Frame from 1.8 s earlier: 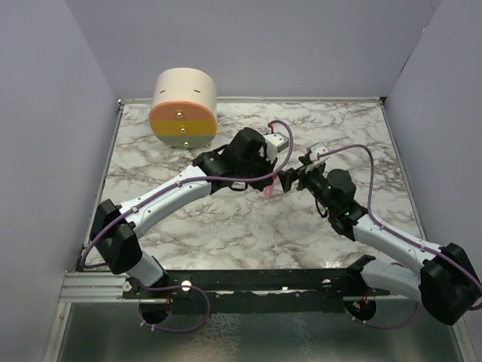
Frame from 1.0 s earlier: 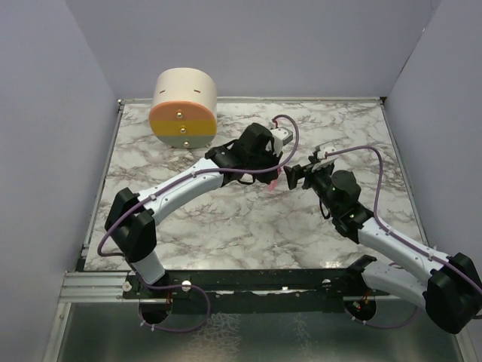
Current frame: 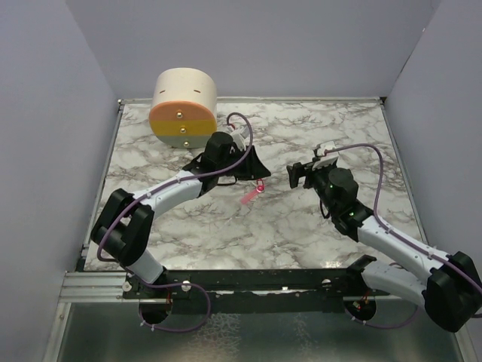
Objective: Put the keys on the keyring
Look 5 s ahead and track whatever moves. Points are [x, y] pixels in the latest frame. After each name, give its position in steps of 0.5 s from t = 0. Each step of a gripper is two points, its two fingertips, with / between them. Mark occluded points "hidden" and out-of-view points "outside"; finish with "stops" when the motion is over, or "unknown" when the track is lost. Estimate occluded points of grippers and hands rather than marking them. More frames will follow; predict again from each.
robot's left gripper: [265, 173]/[270, 173] [227, 169]/[239, 168] [205, 167]/[225, 163] [184, 168]/[205, 162] [182, 170]/[204, 164] [181, 171]/[204, 165] [181, 172]/[204, 165] stops
robot's right gripper: [289, 165]/[313, 157] [261, 175]/[276, 163] [236, 206]/[249, 191] [240, 205]/[250, 193] [240, 207]/[249, 197] [239, 204]/[246, 196] [242, 199]/[243, 198] [235, 197]/[245, 185] [234, 199]/[243, 189] [236, 199]/[245, 189] [240, 197]/[245, 191]

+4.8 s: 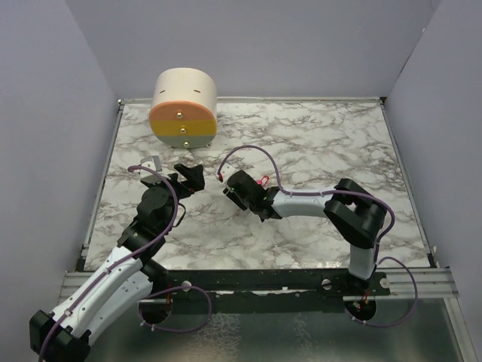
pink strap keyring with red-tagged key: [255, 188] hidden [241, 176] hidden hidden hidden hidden [246, 176] [257, 170] [257, 163] [258, 160]
robot's left gripper: [177, 172]/[200, 165] [177, 173]/[201, 166] [177, 173]/[201, 166] [178, 174]/[202, 166] [179, 173]/[203, 166] [183, 173]/[207, 167] [185, 173]/[208, 167] [186, 173]/[209, 167] [200, 170]/[221, 169] [224, 166]/[244, 171] [240, 161]/[263, 171]
robot's right gripper: [239, 197]/[245, 190] [243, 195]/[244, 194] [247, 167]/[249, 166] [255, 157]/[257, 156] [262, 159]/[263, 158] [268, 155]/[270, 155] [256, 167]/[258, 166] [257, 166]/[258, 166] [257, 159]/[258, 159] [255, 150]/[257, 149] [254, 149]/[255, 149]

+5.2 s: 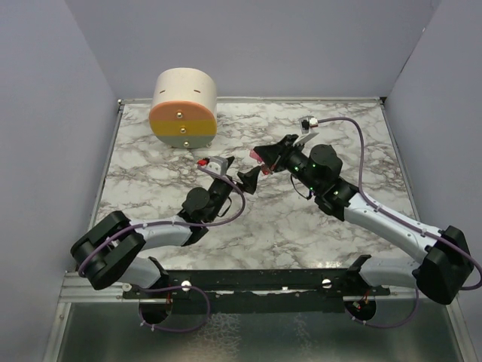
pink strap keyring with red-tagged key: [259, 160] [257, 159] [256, 155] [258, 152] [261, 153] [264, 154] [264, 155] [267, 169] [264, 187] [254, 191] [254, 191]
robot's left gripper: [236, 157]/[260, 166] [232, 149]/[257, 157] [234, 144]/[261, 151] [235, 150]/[260, 156] [243, 156]/[245, 157] [238, 161]/[255, 168] [250, 165]/[267, 176] [235, 161]/[254, 168] [216, 173]/[237, 177] [214, 179]/[236, 182] [226, 183]/[246, 186]
robot's right gripper: [256, 147]/[257, 147] [258, 149]/[259, 149] [260, 149]/[261, 149] [267, 145]/[267, 145] [270, 145]/[271, 145] [271, 144]/[272, 144] [268, 146]/[270, 145] [269, 160]/[270, 160] [251, 173]/[261, 171] [248, 176]/[262, 172] [257, 183]/[271, 177]

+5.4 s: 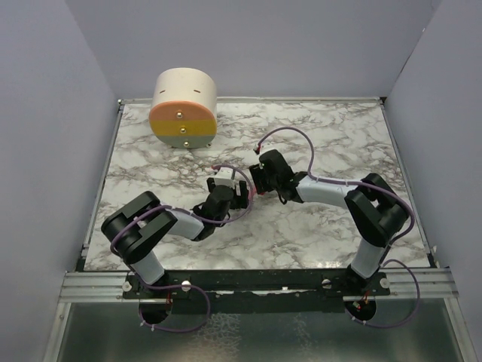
pink strap keyring with red-tagged key: [255, 191] [255, 191] [256, 190] [258, 190] [262, 188] [265, 186] [267, 185] [267, 185] [267, 184] [267, 183] [259, 166]
robot's left gripper: [228, 188]/[248, 190] [231, 188]/[250, 191] [231, 188]/[250, 190] [233, 187]/[251, 189] [233, 186]/[251, 188] [232, 186]/[251, 188] [221, 191]/[240, 191] [207, 185]/[226, 184] [202, 187]/[222, 186] stops
robot's right gripper: [256, 183]/[270, 177] [257, 184]/[271, 178] [256, 183]/[270, 177] [260, 180]/[275, 175] [271, 175]/[286, 171] [287, 170]/[302, 168] [271, 171]/[285, 167] [248, 192]/[260, 184] [250, 191]/[258, 185] [255, 187]/[257, 186] [258, 154]/[259, 154]

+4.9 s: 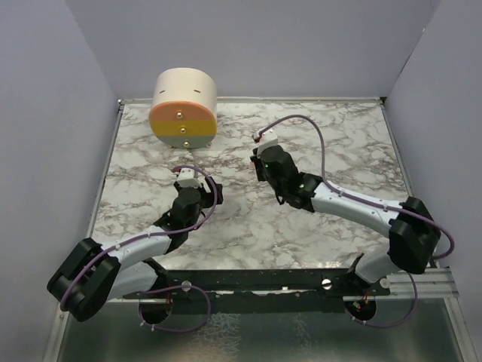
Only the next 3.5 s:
pink strap keyring with red-tagged key: [255, 167] [273, 161] [274, 155] [264, 157] [238, 171] [255, 176] [259, 176] [260, 176]
robot's right gripper: [256, 160]/[258, 160] [267, 145]/[269, 145] [269, 144]/[271, 144] [264, 149]/[265, 149] [234, 165]/[236, 164] [274, 166]/[288, 166] [283, 163]/[300, 163] [304, 157]/[324, 162]

